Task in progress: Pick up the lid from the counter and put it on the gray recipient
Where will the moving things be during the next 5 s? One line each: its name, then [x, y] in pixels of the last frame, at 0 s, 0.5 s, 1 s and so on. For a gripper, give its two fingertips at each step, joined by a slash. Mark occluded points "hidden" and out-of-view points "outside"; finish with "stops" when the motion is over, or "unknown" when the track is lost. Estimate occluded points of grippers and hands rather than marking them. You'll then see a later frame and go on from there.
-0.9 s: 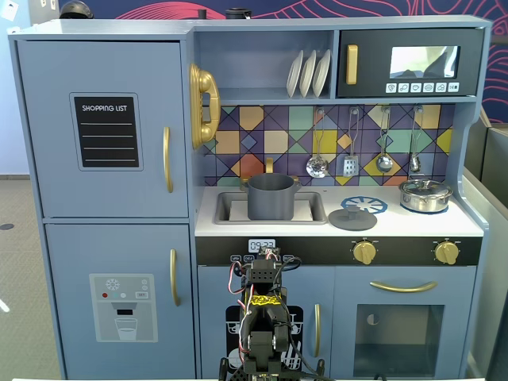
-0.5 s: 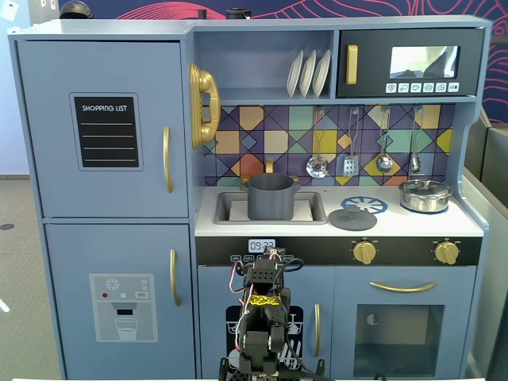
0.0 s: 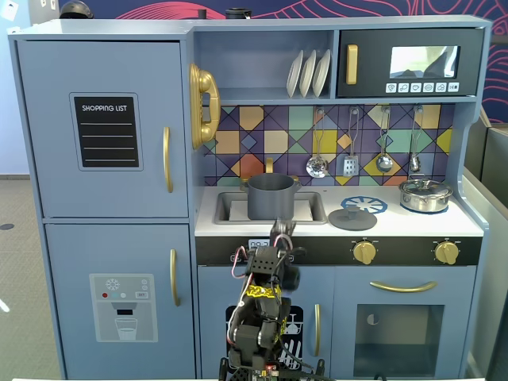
gray pot lid: [352, 218] [352, 218] [352, 218] [352, 218] [355, 219] [357, 220] [356, 215] [339, 187] [309, 173] [284, 169] [273, 176]
black robot gripper: [283, 262]/[293, 263] [301, 220]/[316, 220] [326, 211]/[347, 212] [338, 213]/[358, 214] [344, 213]/[360, 215] [350, 213]/[362, 215] [352, 207]/[360, 209] [336, 179]/[344, 180] [306, 165]/[314, 166] [281, 162]/[289, 162] [269, 168]/[277, 169]

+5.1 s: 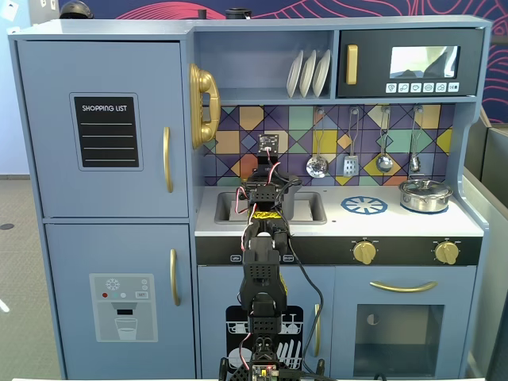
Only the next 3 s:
black robot gripper: [267, 170]/[275, 170] [265, 172]/[274, 172] [268, 172]/[282, 172] [265, 180]/[278, 181] [265, 238]/[274, 238] [267, 283]/[273, 283] [265, 283]/[271, 283]

